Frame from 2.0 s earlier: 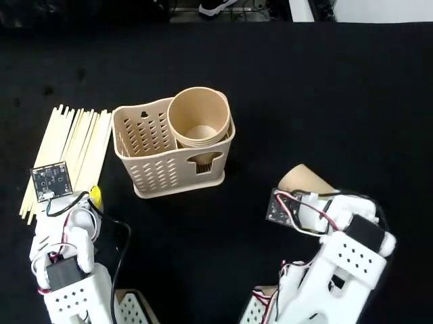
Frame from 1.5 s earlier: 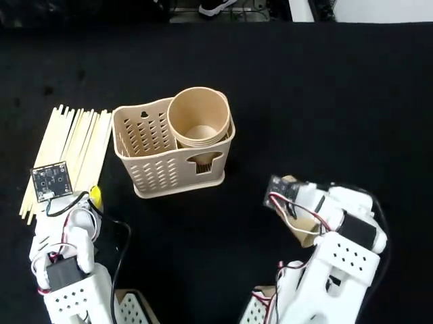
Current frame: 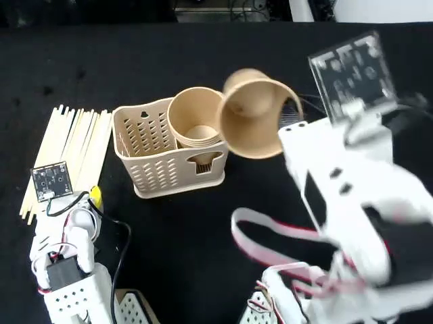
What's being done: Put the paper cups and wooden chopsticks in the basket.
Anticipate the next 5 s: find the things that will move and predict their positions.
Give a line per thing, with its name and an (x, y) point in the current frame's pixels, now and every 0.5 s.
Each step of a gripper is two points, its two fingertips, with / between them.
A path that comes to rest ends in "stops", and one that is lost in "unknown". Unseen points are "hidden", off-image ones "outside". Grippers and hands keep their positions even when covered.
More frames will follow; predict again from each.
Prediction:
brown paper cup: (258, 112) (217, 106) (205, 109) (199, 116) stops
left gripper: (88, 188)/(95, 186) (88, 188)/(95, 186) (88, 188)/(95, 186) (88, 188)/(95, 186) (88, 188)/(95, 186) (88, 188)/(95, 186) (88, 188)/(95, 186) (88, 188)/(95, 186) (88, 188)/(95, 187) (82, 185)/(91, 185) (64, 171)/(78, 172)
right gripper: (287, 101)/(292, 94) (244, 88)/(252, 84) (229, 94)/(237, 89) (209, 95)/(222, 90) (206, 86)/(220, 82) (214, 84)/(235, 80) (234, 124)/(267, 120) (241, 168)/(253, 164) (257, 178)/(263, 176) (285, 160)/(290, 159) (287, 161)/(292, 160)

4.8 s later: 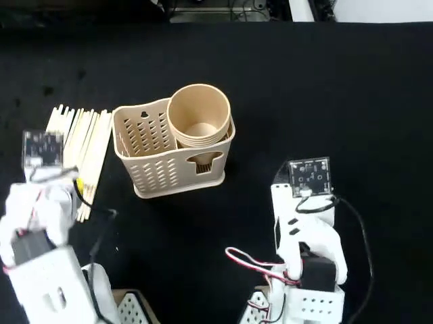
wooden chopsticks: (76, 163) (76, 163) (73, 162) (64, 151) (54, 128) (50, 114) (39, 114) (30, 102) (38, 86) (79, 69) (110, 88)
left gripper: (68, 179)/(78, 178) (59, 158)/(78, 162) (67, 153)/(87, 159) (67, 145)/(75, 148) (55, 123)/(63, 125) (49, 105)/(58, 105) (32, 97)/(43, 92) (11, 85)/(19, 78) (28, 82)/(39, 77) (77, 73)/(91, 68) (108, 88)/(120, 85)

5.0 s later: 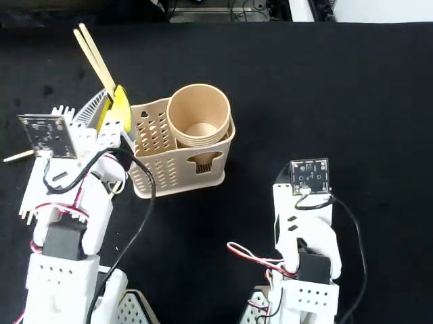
wooden chopsticks: (110, 88) (133, 134) (133, 136) (133, 136) (133, 136) (133, 136) (133, 138) (136, 142) (133, 135) stops
wooden chopsticks: hidden (69, 164) (69, 164) (69, 164) (68, 163) (66, 161) (66, 157) (64, 133) (48, 103) (54, 95) (74, 92)
left gripper: (108, 88)/(120, 85) (107, 105)/(145, 98) (39, 113)/(68, 111) (55, 128)/(85, 131) (68, 140)/(96, 146) (72, 139)/(81, 142) (74, 139)/(83, 141) (75, 122)/(84, 124) (57, 92)/(67, 91) (44, 84)/(58, 80) (58, 80)/(73, 76)

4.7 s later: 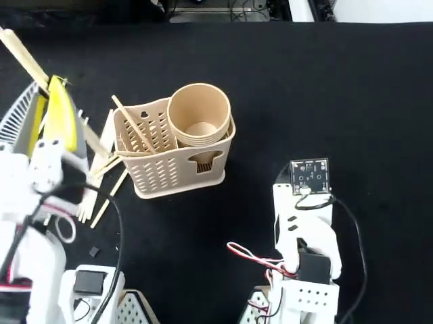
wooden chopsticks: (56, 92) (86, 93) (124, 118) (134, 127) stops
wooden chopsticks: (47, 162) (47, 162) (47, 162) (47, 162) (47, 162) (45, 161) (43, 160) (42, 160) (44, 154) (36, 134) (20, 113)
left gripper: (39, 80)/(55, 76) (71, 80)/(85, 76) (90, 88)/(117, 83) (49, 100)/(83, 91) (30, 126)/(60, 125) (34, 141)/(55, 143) (41, 152)/(52, 156) (43, 160)/(52, 163) (45, 163)/(54, 167) (38, 142)/(47, 143) (16, 111)/(21, 109)

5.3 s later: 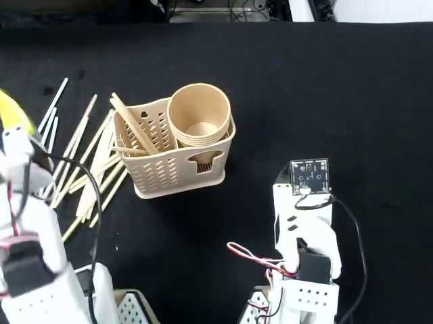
wooden chopsticks: (10, 101) (46, 82) (78, 96) (111, 110) (143, 124) (144, 123) (145, 122) (147, 122) (152, 121) stops
wooden chopsticks: (97, 165) (97, 165) (97, 165) (97, 165) (97, 165) (96, 165) (96, 165) (94, 164) (90, 162) (84, 146) (74, 109)
left gripper: (0, 95)/(0, 89) (43, 88)/(62, 82) (46, 94)/(71, 88) (48, 101)/(81, 95) (51, 108)/(90, 101) (63, 124)/(98, 121) (74, 139)/(106, 141) (84, 148)/(109, 152) (90, 146)/(104, 149) (88, 138)/(97, 141) (74, 109)/(83, 111)

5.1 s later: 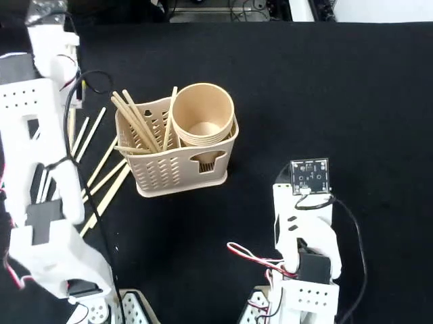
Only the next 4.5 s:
wooden chopsticks: (72, 101) (47, 101) (39, 104) (66, 93) (122, 120) (131, 132) stops
left gripper: (70, 103)/(80, 104) (49, 82)/(60, 80) (22, 85)/(34, 80) (44, 80)/(58, 75) (96, 89)/(121, 85) (24, 105)/(55, 97) (3, 135)/(32, 132) (4, 159)/(33, 162) (24, 144)/(49, 148) (30, 145)/(40, 148)

